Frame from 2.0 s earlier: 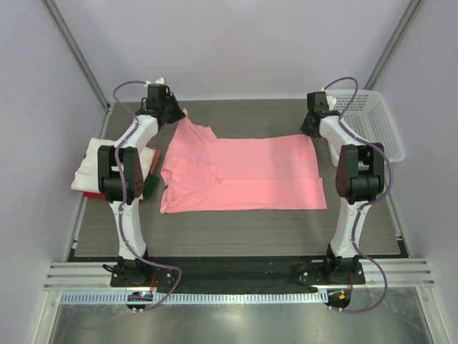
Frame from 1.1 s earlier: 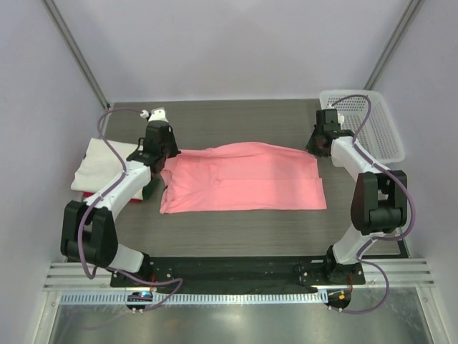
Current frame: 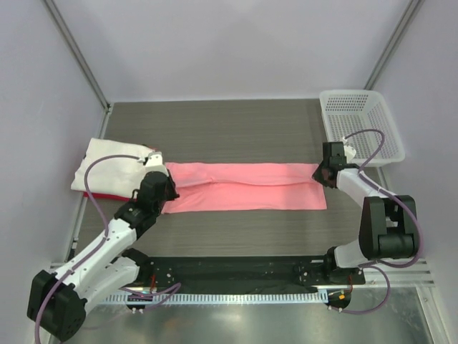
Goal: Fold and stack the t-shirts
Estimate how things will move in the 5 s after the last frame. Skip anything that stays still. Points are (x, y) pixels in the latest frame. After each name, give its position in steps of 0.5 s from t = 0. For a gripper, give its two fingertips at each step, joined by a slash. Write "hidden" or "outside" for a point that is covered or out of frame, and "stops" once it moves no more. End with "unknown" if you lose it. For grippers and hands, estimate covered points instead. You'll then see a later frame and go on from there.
robot's left gripper: (174, 183)/(174, 183) (172, 199)/(190, 195) (172, 177)/(189, 169) (178, 172)/(193, 162) (176, 177)/(192, 168) (175, 177)/(191, 168) (173, 177)/(189, 168) (173, 177)/(189, 168) (173, 178)/(189, 169) (172, 178)/(188, 169) (169, 178)/(185, 169)
robot's right gripper: (319, 179)/(319, 179) (293, 162)/(304, 169) (219, 160)/(227, 161) (204, 176)/(211, 177) (201, 179)/(207, 179) (204, 192)/(206, 192) (214, 206)/(220, 205) (203, 195)/(210, 195) (206, 207)/(212, 208) (214, 207)/(214, 207) (218, 205)/(226, 207)

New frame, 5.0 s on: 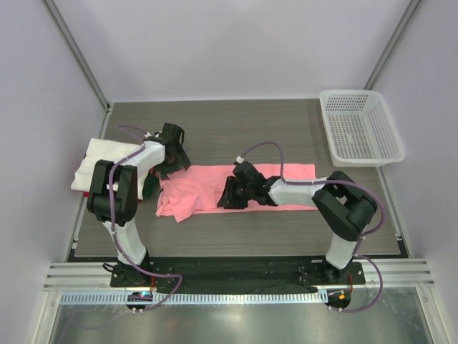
pink t-shirt: (237, 189) (237, 189) (237, 189) (235, 182) (238, 180) (244, 182) (243, 179) (242, 180) (241, 182) stops
robot's left gripper: (169, 178)/(185, 169) (168, 179)/(186, 169) (173, 197)/(189, 186) (182, 173)/(198, 164) (215, 133)/(229, 125) (226, 120)/(237, 110) (225, 115)/(238, 105) (211, 129)/(226, 121) (201, 221)/(214, 218) (205, 246)/(216, 242) (213, 249)/(222, 246)
robot's right gripper: (218, 205)/(225, 207) (266, 186)/(270, 188) (306, 200)/(306, 200) (295, 203)/(295, 203) (229, 227)/(230, 227) (246, 180)/(260, 184) (270, 214)/(283, 216) (274, 232)/(280, 233) (271, 242)/(271, 242) stops

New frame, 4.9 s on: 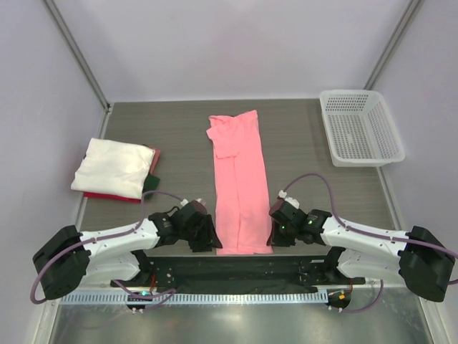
pink t-shirt: (240, 183) (240, 182) (239, 170) (238, 161) (239, 154) (238, 154) (238, 154) (238, 154) (237, 154) (236, 157) (237, 162)
robot's left gripper: (213, 249)/(221, 246) (222, 249)/(222, 249) (226, 222)/(226, 222) (219, 176)/(219, 175) (223, 160)/(223, 160) (217, 159)/(217, 158) (204, 178)/(216, 168) (211, 194)/(221, 186) (218, 192)/(220, 189) (217, 191)/(217, 191) (216, 183)/(216, 183)
robot's right gripper: (269, 244)/(269, 244) (268, 244)/(268, 244) (264, 211)/(264, 211) (263, 171)/(263, 171) (263, 152)/(263, 152) (258, 148)/(259, 148) (261, 163)/(274, 168) (262, 184)/(269, 188) (263, 187)/(264, 188) (263, 185)/(263, 185) (266, 170)/(266, 170)

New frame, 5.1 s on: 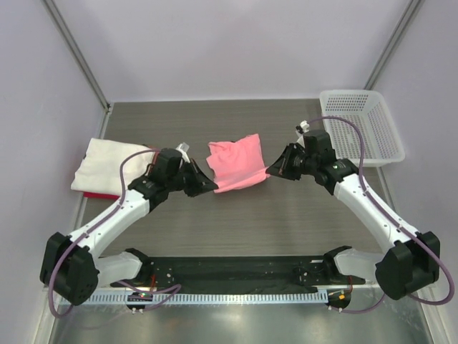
pink t-shirt: (237, 163) (238, 167) (236, 161) (237, 154) stops
stack of folded white, red and green t-shirts: (115, 170) (115, 170) (115, 170) (115, 170) (115, 170) (115, 170) (126, 166) (143, 160) (152, 158) stops
robot's left gripper: (216, 186)/(217, 186) (213, 174)/(213, 174) (213, 145)/(213, 145) (194, 141)/(211, 129) (166, 160)/(182, 160) (156, 164)/(166, 167) (150, 166)/(150, 166) (181, 151)/(191, 152) (195, 154)/(217, 149) (211, 155)/(225, 148) (221, 146)/(221, 145)
robot's right gripper: (268, 171)/(268, 171) (265, 161)/(265, 161) (260, 136)/(260, 136) (254, 131)/(269, 139) (261, 152)/(269, 156) (261, 152)/(268, 156) (260, 153)/(268, 157) (261, 150)/(271, 156) (255, 142)/(264, 149) (253, 142)/(259, 147) (255, 145)/(256, 145)

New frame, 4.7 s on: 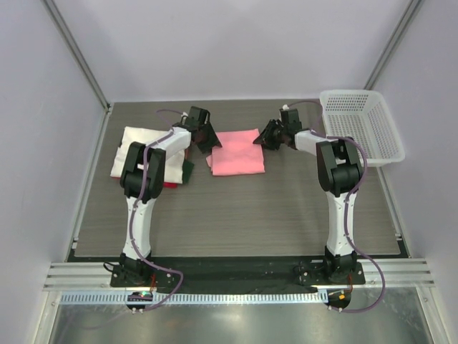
pink t-shirt: (237, 153) (235, 158) (201, 150) (163, 157) (146, 160) (147, 155) stops
robot's left gripper: (215, 150)/(222, 146) (219, 150)/(220, 150) (191, 131)/(191, 131) (130, 146)/(131, 146) (129, 143)/(130, 142) (134, 142)/(138, 139) (119, 137)/(134, 125) (135, 149)/(145, 137) (135, 161)/(140, 149) (130, 149)/(134, 136) (133, 145)/(137, 132)
robot's right gripper: (254, 143)/(257, 146) (256, 147)/(257, 147) (233, 138)/(233, 138) (178, 149)/(178, 149) (167, 152)/(167, 152) (173, 140)/(183, 140) (171, 144)/(184, 144) (169, 133)/(174, 133) (159, 153)/(159, 153) (164, 163)/(164, 163) (156, 169)/(156, 169)

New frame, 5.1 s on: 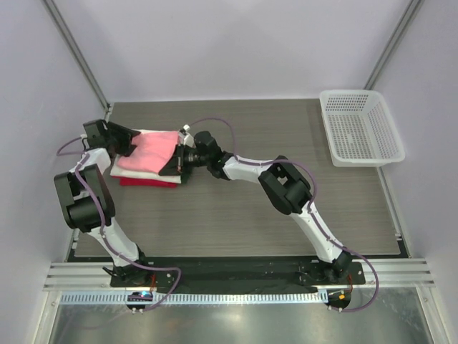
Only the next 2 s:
robot's left gripper: (136, 145)/(139, 132) (122, 137)/(128, 123) (161, 143)/(174, 132) (190, 180)/(213, 178) (187, 187)/(210, 187)
robot's right gripper: (160, 174)/(161, 174) (182, 186)/(183, 187) (239, 175)/(245, 176) (280, 187)/(301, 189) (284, 187)/(306, 189)

